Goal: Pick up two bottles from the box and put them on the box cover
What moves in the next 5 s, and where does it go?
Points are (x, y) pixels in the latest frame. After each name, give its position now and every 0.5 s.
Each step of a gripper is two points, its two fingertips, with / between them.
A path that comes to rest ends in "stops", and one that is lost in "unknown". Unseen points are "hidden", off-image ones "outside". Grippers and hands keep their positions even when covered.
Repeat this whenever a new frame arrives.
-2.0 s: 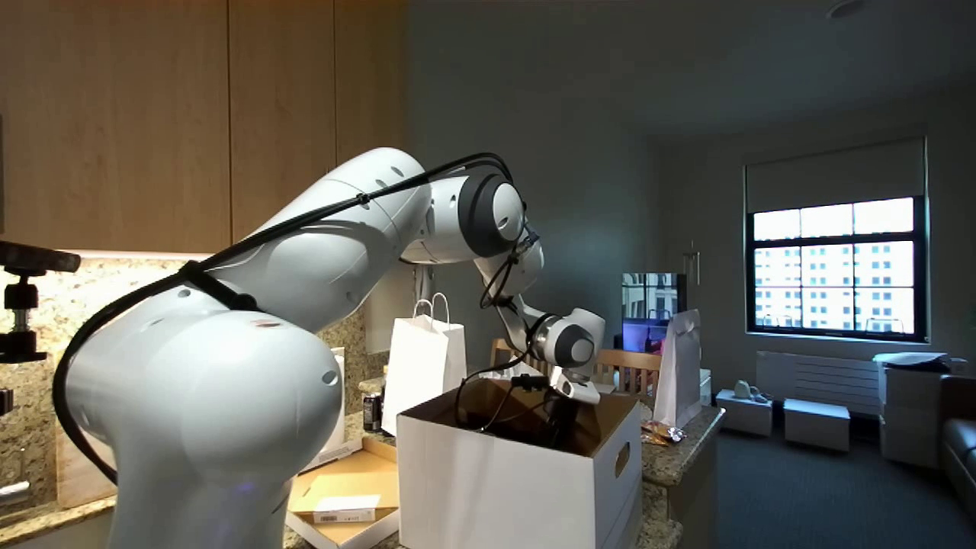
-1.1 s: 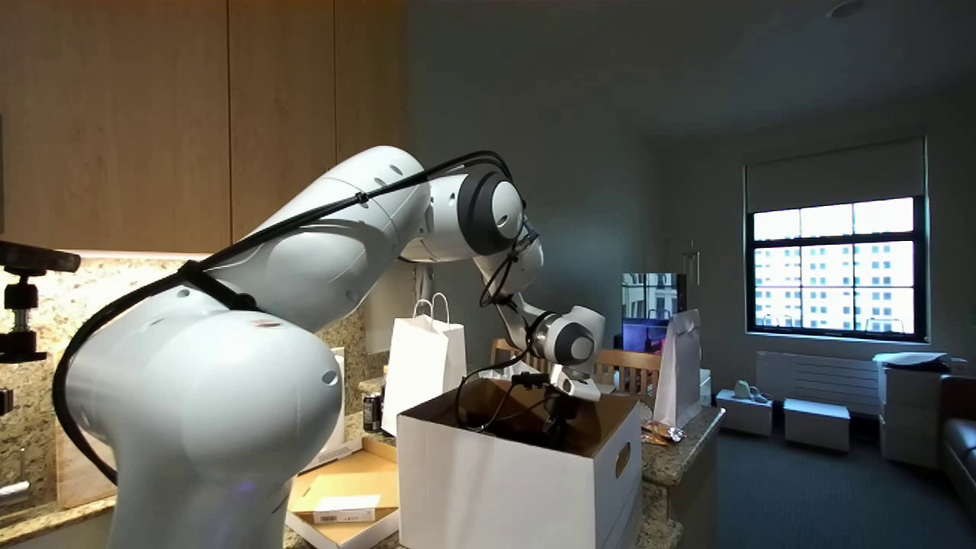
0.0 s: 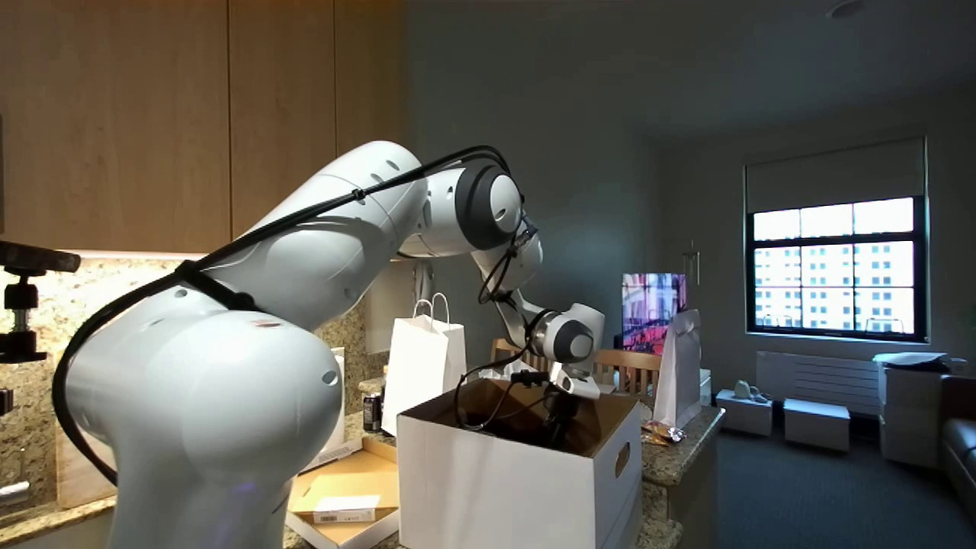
clear bag with blue and red bottles: hidden hidden hidden hidden (564, 462) (554, 447) (545, 433) (535, 418) (522, 404) (498, 392) (473, 371)
gripper: (538, 469)/(548, 463) (537, 470)/(549, 464) (541, 471)/(546, 468) (540, 471)/(546, 468) (539, 461)/(544, 457) (530, 442)/(532, 437) (497, 427)/(497, 422) (495, 399)/(493, 395) (492, 379)/(488, 376) (469, 363)/(469, 361) (434, 356)/(435, 355)

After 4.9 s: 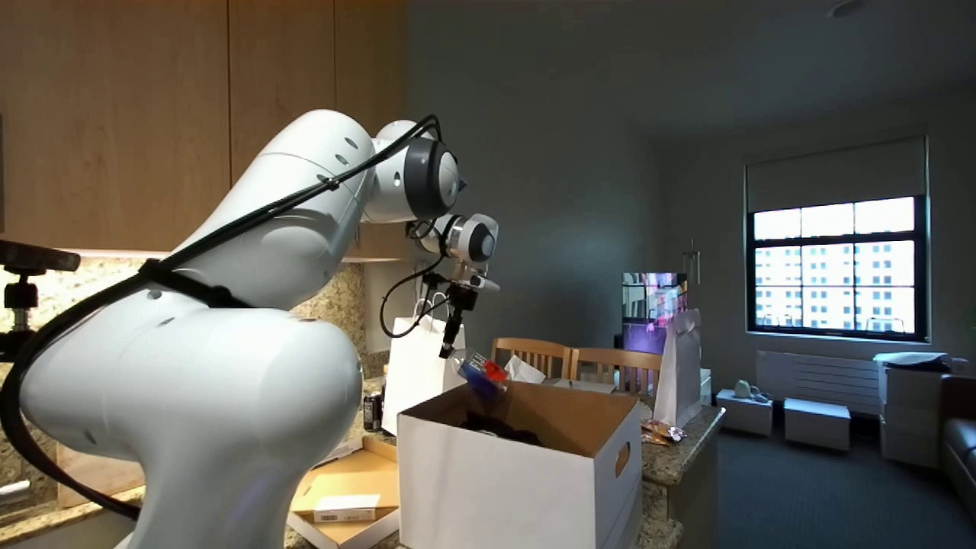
clear bag with blue and red bottles: (480, 377) (453, 355) (419, 372) (384, 410) (356, 463) (349, 466) (351, 456) stops
gripper: (443, 359)/(444, 357) (415, 339)/(416, 337) (383, 346)/(384, 346) (347, 387)/(345, 388) (321, 447)/(316, 446) (333, 442)/(325, 436) (350, 427)/(340, 421) (353, 395)/(342, 391) (390, 375)/(381, 368) (432, 373)/(414, 365) (457, 378)/(434, 369)

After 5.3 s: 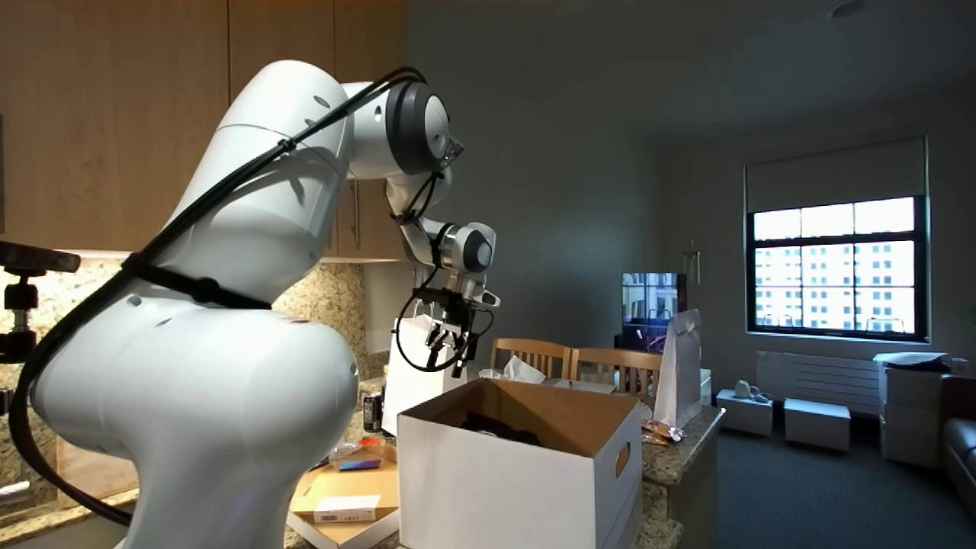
gripper: (455, 378)/(432, 369) (471, 391)/(448, 383) (487, 398)/(463, 391) (524, 378)/(502, 373) (518, 392)/(497, 389) (521, 397)/(505, 397) (528, 407)/(512, 404) (531, 413)/(515, 410) (530, 429)/(515, 421) stops

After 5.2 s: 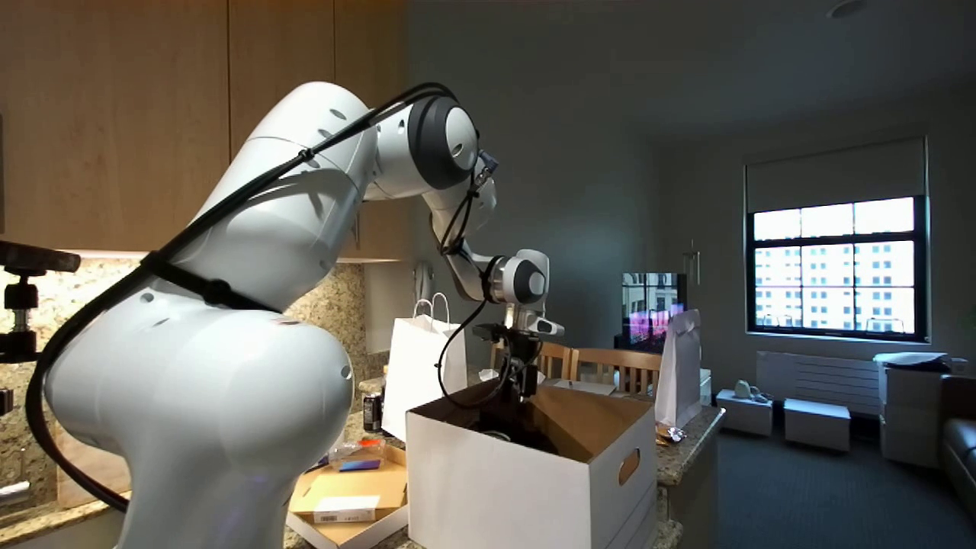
gripper: (521, 415)/(506, 406) (504, 401)/(489, 392) (490, 399)/(476, 388) (493, 401)/(478, 390) (505, 404)/(490, 394) (510, 402)/(492, 395) (502, 398)/(482, 391) (504, 410)/(486, 401) (507, 424)/(489, 410) (502, 417)/(484, 403) (502, 418)/(484, 403)

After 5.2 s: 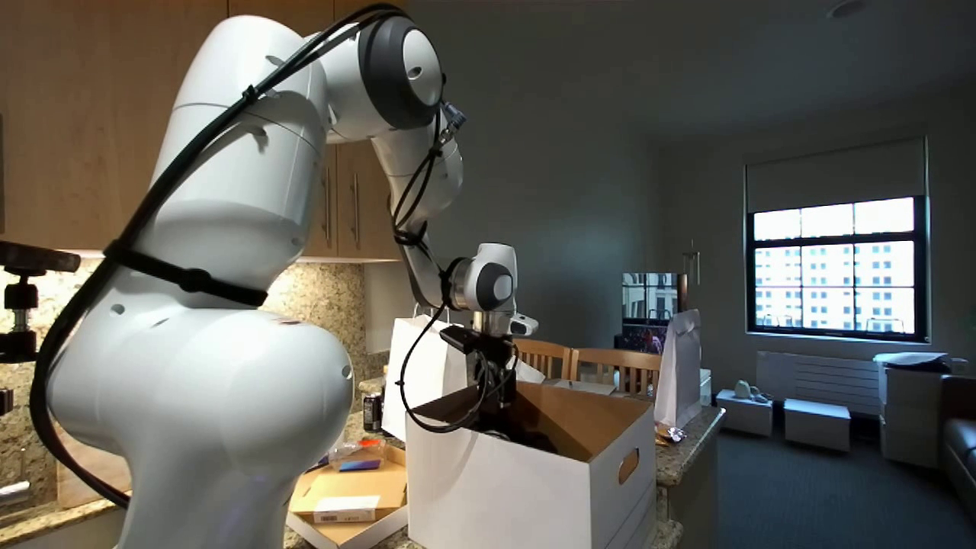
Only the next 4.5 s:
gripper: (501, 418)/(484, 404) (496, 419)/(478, 404) (491, 419)/(474, 403) (488, 421)/(471, 405) (491, 427)/(474, 411) (484, 444)/(470, 427) (472, 458)/(460, 439) (468, 457)/(457, 436) (461, 458)/(452, 435) (458, 459)/(448, 436)

